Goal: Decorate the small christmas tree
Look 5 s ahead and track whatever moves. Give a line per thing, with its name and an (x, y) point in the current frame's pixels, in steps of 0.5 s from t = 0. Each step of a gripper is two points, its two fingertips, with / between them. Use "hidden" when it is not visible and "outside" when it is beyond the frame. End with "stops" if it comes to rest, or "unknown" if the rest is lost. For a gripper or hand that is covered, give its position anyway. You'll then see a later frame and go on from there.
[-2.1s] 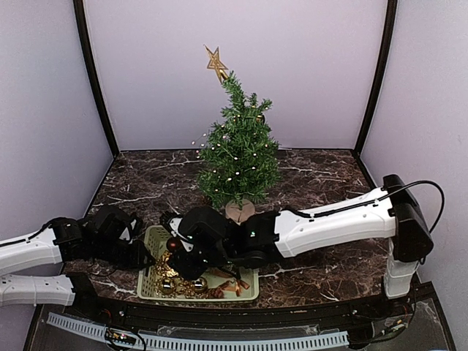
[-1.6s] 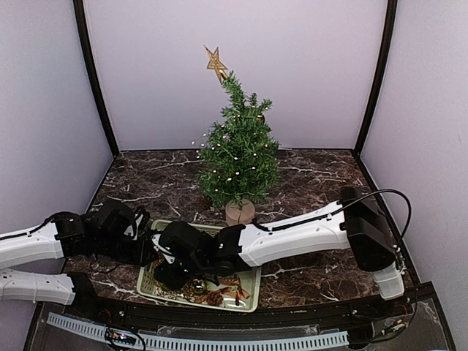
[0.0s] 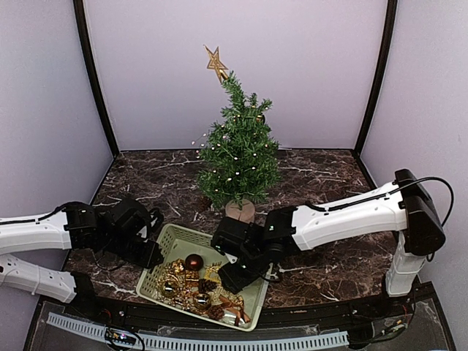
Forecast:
light green plastic basket: (204, 277) (205, 277) (206, 276) (210, 274) (220, 264) (222, 272) stops
gold Merry Christmas sign ornament: (223, 294) (223, 293) (223, 294) (224, 294) (224, 267) (227, 278) (232, 273) (237, 239) (236, 204) (233, 213) (223, 176)
shiny gold ball ornament: (203, 301) (204, 301) (205, 301) (208, 298) (218, 286) (218, 294) stops
dark red ball ornament: (194, 263) (194, 263) (195, 264) (197, 259) (192, 245) (197, 255) (219, 258) (232, 263) (231, 266) (230, 257) (231, 255)
robot's left gripper: (159, 260)/(162, 261) (161, 259)/(164, 260) (161, 259)/(164, 260) (163, 258)/(166, 259) (162, 254)/(173, 254) (159, 253)/(174, 254) (157, 251)/(171, 253) (183, 201)/(192, 212) (220, 193)/(223, 207) (221, 206)/(222, 206) (209, 172)/(209, 173)
robot's right gripper: (225, 287)/(241, 276) (229, 294)/(244, 285) (227, 300)/(236, 295) (230, 292)/(230, 292) (235, 261)/(235, 261) (236, 271)/(237, 270) (233, 270)/(233, 269) (252, 231)/(253, 231) (249, 196)/(249, 195) (246, 200)/(246, 199) (247, 200)/(260, 183)

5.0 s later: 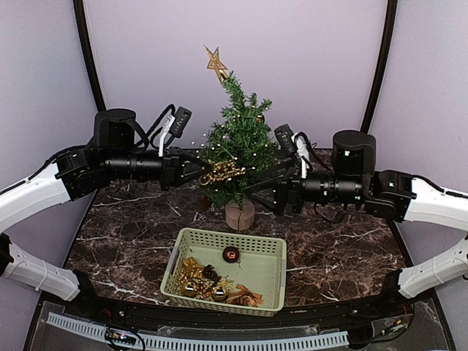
gold Merry Christmas sign ornament: (222, 173) (226, 165) (233, 152) (242, 137) (238, 133) (232, 133) (230, 132) (230, 130) (232, 127) stops
robot's left gripper: (210, 168)/(211, 168) (218, 158)/(218, 158) (218, 158)/(219, 159) (214, 141)/(223, 147) (217, 137)/(223, 140) (210, 132)/(220, 135) (216, 136)/(218, 136) (218, 135)/(219, 135) (219, 131)/(219, 131) stops
robot's right gripper: (246, 192)/(259, 177) (240, 165)/(250, 156) (243, 159)/(243, 159) (255, 137)/(256, 137) (249, 134)/(249, 134) (243, 132)/(243, 132) (241, 132)/(241, 132) (241, 131)/(241, 131) (241, 127)/(241, 127) stops

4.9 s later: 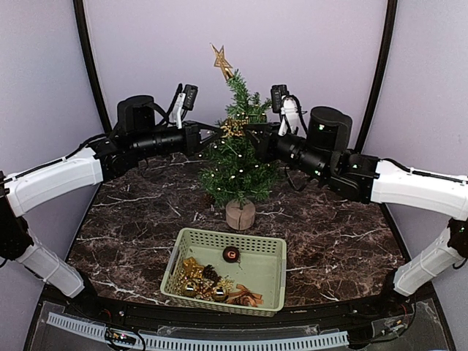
gold Merry Christmas sign ornament: (235, 127) (230, 131) (221, 127) (223, 115) (224, 113) (225, 112) (226, 111) (228, 110) (230, 110) (234, 114) (236, 114)
robot's left gripper: (220, 132)/(220, 132) (219, 134)/(219, 134) (206, 131)/(206, 131) (209, 117)/(209, 117) (209, 119)/(209, 119) (212, 118)/(212, 118) (213, 116)/(213, 116) (214, 114)/(214, 114) (216, 115)/(216, 115) (220, 117)/(220, 117) (222, 119)/(223, 119)
robot's right gripper: (243, 128)/(244, 128) (236, 132)/(237, 132) (228, 128)/(229, 128) (231, 114)/(231, 114) (229, 115)/(230, 115) (231, 114)/(231, 114) (233, 112)/(234, 112) (233, 112)/(234, 112) (236, 112)/(236, 112) (241, 114)/(242, 114) (243, 116)/(243, 116)

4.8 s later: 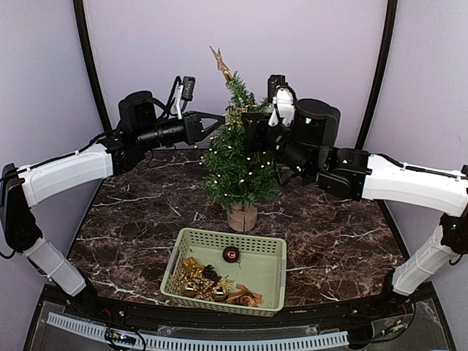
shiny gold ball ornament: (219, 293) (219, 293) (219, 293) (219, 293) (219, 293) (219, 293) hidden hidden hidden (256, 235) (259, 216)
robot's left gripper: (222, 119)/(223, 119) (213, 115)/(219, 116) (195, 114)/(207, 116) (170, 155)/(183, 156) (158, 235)/(172, 233) (166, 257)/(180, 257) (170, 261)/(179, 261) (172, 260)/(179, 260) (163, 241)/(171, 241) (178, 217)/(183, 220) (216, 221)/(220, 225)
robot's right gripper: (242, 116)/(243, 116) (243, 120)/(249, 120) (249, 115)/(265, 116) (274, 131)/(293, 130) (251, 233)/(269, 224) (214, 279)/(231, 265) (212, 295)/(228, 281) (211, 299)/(223, 287) (221, 274)/(233, 264) (248, 234)/(260, 229) (257, 211)/(264, 208)

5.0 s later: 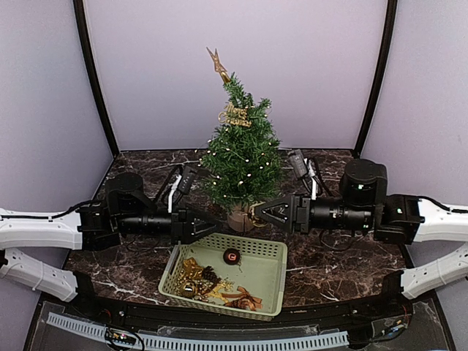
shiny gold ball ornament: (260, 214) (247, 216) (244, 217) (253, 226) (237, 227) (241, 214) (239, 212) (230, 217) (238, 219) (247, 222) (255, 221)
robot's left gripper: (218, 220)/(221, 225) (232, 216)/(234, 222) (235, 215)/(235, 216) (224, 216)/(224, 216) (217, 213)/(217, 213) (227, 194)/(227, 194) (235, 191)/(235, 191) (235, 187)/(235, 187) (235, 186)/(235, 187) (226, 198)/(226, 199) (236, 203)/(237, 207)
robot's right gripper: (256, 210)/(263, 208) (247, 210)/(249, 207) (244, 213)/(246, 210) (246, 223)/(250, 219) (246, 216)/(249, 212) (234, 216)/(235, 207) (233, 206)/(229, 194) (227, 208)/(223, 197) (224, 208)/(221, 201) (229, 210)/(231, 204) (235, 224)/(241, 219)

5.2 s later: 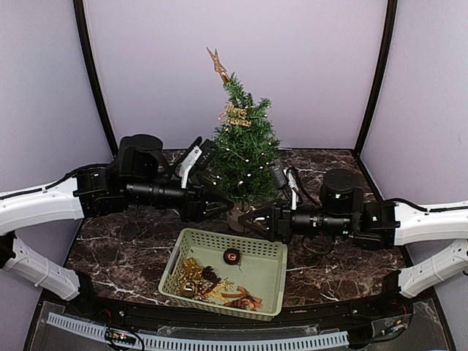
shiny gold ball ornament: (258, 220) (258, 222) (255, 226) (254, 226) (252, 227) (259, 228) (258, 227) (253, 223) (257, 213) (262, 209) (266, 205)
robot's left gripper: (226, 196)/(232, 205) (209, 195)/(213, 205) (229, 215)/(226, 220) (231, 220)/(231, 220) (230, 206)/(230, 206) (239, 208)/(239, 208) (241, 208)/(242, 208) (230, 200)/(231, 200) (235, 194)/(235, 194) (247, 182)/(247, 183) (253, 179)/(253, 179)
robot's right gripper: (240, 220)/(246, 215) (238, 223)/(243, 217) (234, 231)/(237, 225) (233, 230)/(236, 225) (234, 231)/(238, 227) (243, 230)/(248, 230) (243, 228)/(248, 229) (234, 226)/(239, 226) (240, 211)/(245, 211) (246, 207)/(251, 208) (249, 201)/(254, 203)

